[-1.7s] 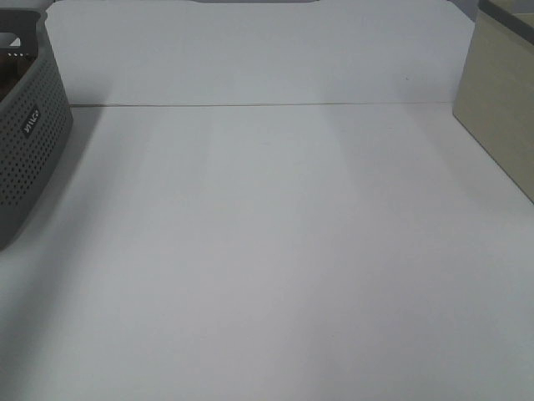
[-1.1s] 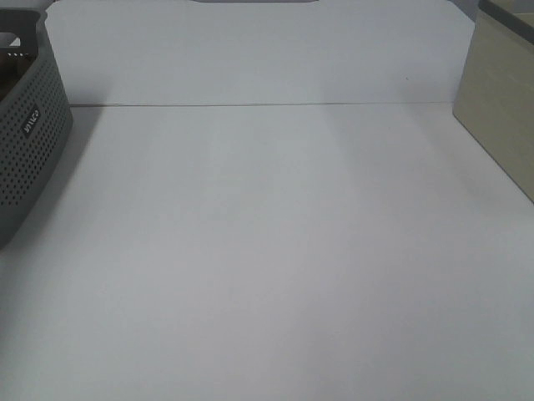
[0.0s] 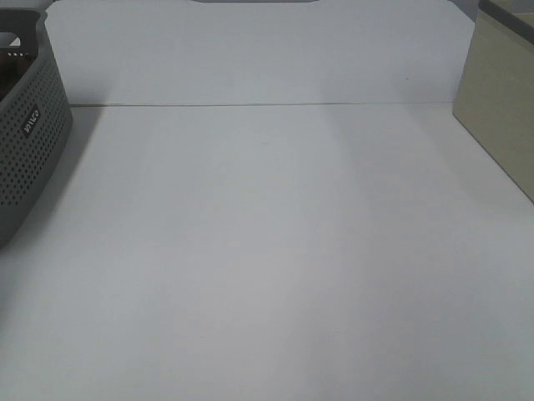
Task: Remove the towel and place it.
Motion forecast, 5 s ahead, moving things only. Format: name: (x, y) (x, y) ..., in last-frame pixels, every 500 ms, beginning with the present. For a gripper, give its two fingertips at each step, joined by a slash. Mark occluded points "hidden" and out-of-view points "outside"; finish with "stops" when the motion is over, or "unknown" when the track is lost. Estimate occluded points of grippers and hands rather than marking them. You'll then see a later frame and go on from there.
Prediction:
brown towel: (10, 75) (10, 75) (10, 75) (10, 75) (12, 67) (13, 57) (48, 80) (89, 78) (130, 73) (145, 65) (151, 62)
right gripper: outside outside outside outside outside outside (452, 119)/(510, 84) (374, 102)/(420, 68) (285, 81)/(317, 51) (249, 100)/(275, 71) (213, 108)/(240, 85)

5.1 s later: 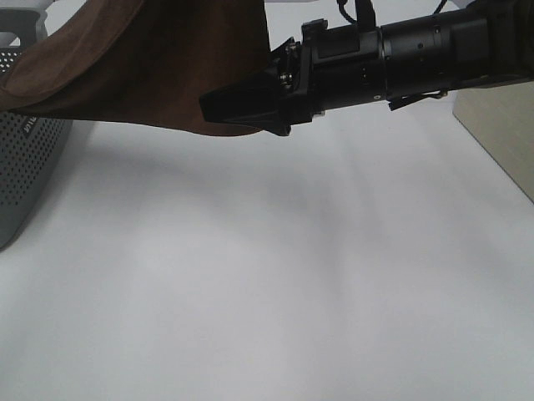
brown towel: (152, 62) (157, 63) (207, 81) (260, 101) (279, 89) (288, 71) (263, 58) (248, 51) (240, 46) (272, 44) (255, 45)
right gripper: (201, 108)/(229, 87) (216, 99)/(222, 93) outside outside outside outside outside outside outside outside outside

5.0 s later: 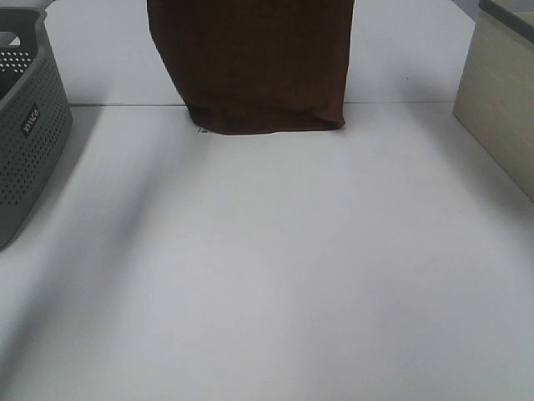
brown towel: (255, 45) (249, 48) (241, 58) (244, 75) (246, 87) (243, 82) (250, 75) (268, 59) (209, 43) (241, 46) (242, 49)

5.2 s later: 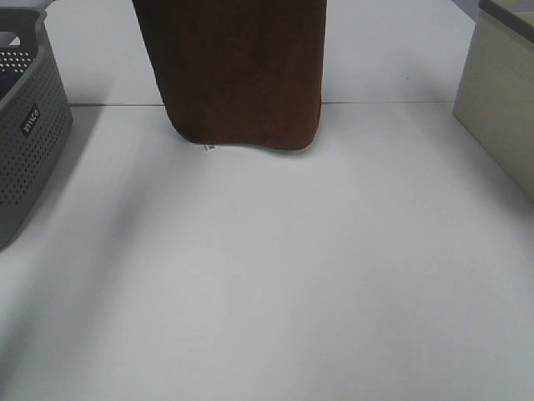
brown towel: (235, 50) (227, 49) (232, 47) (228, 52) (230, 58) (234, 72) (231, 104) (249, 190) (261, 273) (264, 290) (264, 291)
right gripper: outside outside outside outside outside outside outside (495, 123)/(501, 126) (501, 311)/(508, 314) (491, 386)/(498, 389) outside

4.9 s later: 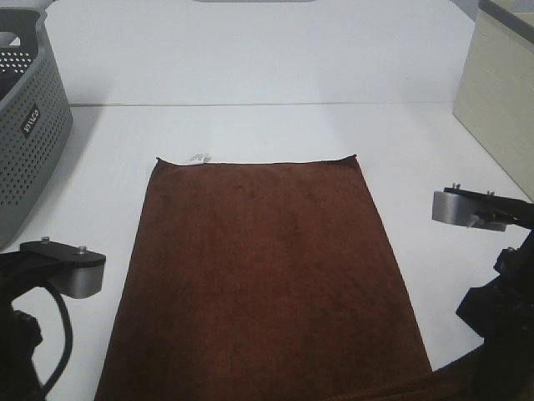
left gripper: outside outside outside (122, 291)/(194, 334) (108, 239)/(176, 265) (93, 163)/(155, 165) (118, 171)/(174, 173) (133, 175)/(185, 175) (142, 176)/(187, 176) (158, 177)/(192, 176) (173, 173)/(181, 173)
right gripper: outside outside outside (411, 227)/(477, 233) (400, 194)/(464, 199) (375, 149)/(434, 153) (355, 161)/(406, 165) (348, 162)/(395, 169) (338, 163)/(379, 169) (329, 169)/(362, 169) (342, 165)/(350, 166)

